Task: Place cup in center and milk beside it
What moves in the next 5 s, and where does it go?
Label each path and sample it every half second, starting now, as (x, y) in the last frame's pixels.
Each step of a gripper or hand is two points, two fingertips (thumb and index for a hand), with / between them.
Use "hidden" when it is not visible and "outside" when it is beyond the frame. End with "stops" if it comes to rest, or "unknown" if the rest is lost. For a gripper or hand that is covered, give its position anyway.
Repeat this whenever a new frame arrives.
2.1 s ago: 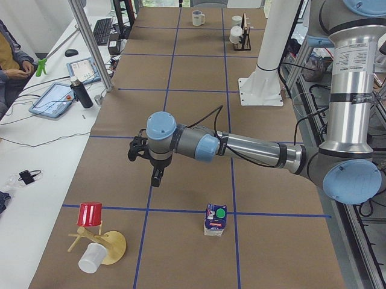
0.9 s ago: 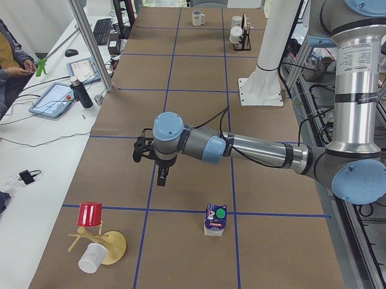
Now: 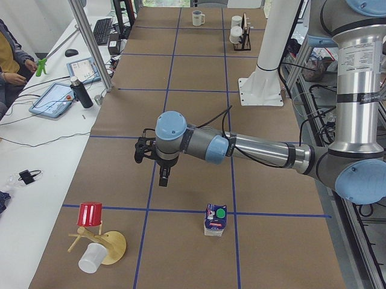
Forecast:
white mug: (198, 18) (198, 18) (198, 18) (197, 20) (191, 32) (184, 43) (178, 58) (173, 79) (172, 84) stops
left gripper: (163, 186)/(164, 181) (163, 185)/(164, 179) (162, 184)/(164, 178) (163, 182)/(164, 177) (165, 182)/(166, 177) (167, 182)/(169, 177) (172, 185)/(174, 180) (184, 195)/(186, 189) (200, 213)/(202, 205) (216, 229)/(216, 219) (217, 229)/(216, 219)
right gripper: outside outside outside (195, 15)/(197, 15) (189, 26)/(192, 26) (183, 37)/(187, 37) (178, 51)/(181, 51) (173, 72)/(177, 72) (171, 76)/(178, 74) stops
hand on the left: (22, 76)/(27, 81) (22, 74)/(27, 78) (23, 72)/(27, 75) (23, 70)/(27, 73) (24, 69)/(29, 72) (24, 69)/(30, 71) (24, 69)/(30, 71) (24, 69)/(29, 72) stops

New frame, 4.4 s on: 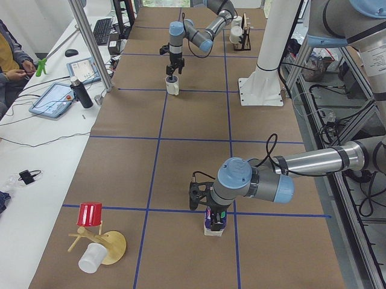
blue and white milk carton: (215, 220) (215, 220) (215, 220) (215, 220) (215, 220) (192, 182) (168, 145) (148, 111) (149, 98) (149, 86) (154, 85)
left gripper: (215, 229)/(216, 219) (217, 229)/(216, 219) (218, 229)/(217, 219) (219, 229)/(217, 220) (220, 229)/(218, 220) (195, 184)/(193, 177) (169, 139)/(169, 134) (148, 99)/(148, 96) (148, 86)/(148, 83) (148, 73)/(148, 71) (153, 72)/(153, 69)
right gripper: (170, 76)/(180, 73) (170, 76)/(180, 73) (170, 76)/(180, 73) (170, 75)/(180, 72) (170, 73)/(180, 70) (169, 59)/(179, 56) (169, 45)/(177, 41) (168, 32)/(176, 28) (170, 29)/(177, 25) (172, 26)/(178, 22) (172, 25)/(178, 22)

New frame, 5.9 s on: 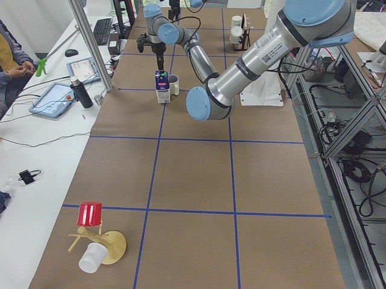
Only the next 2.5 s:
left gripper: (161, 72)/(161, 68) (152, 102)/(150, 98) (144, 141)/(141, 136) (141, 170)/(137, 166) (146, 180)/(143, 176) (150, 188)/(148, 184)
right gripper: (172, 25)/(178, 22) (171, 15)/(175, 13) outside outside outside outside

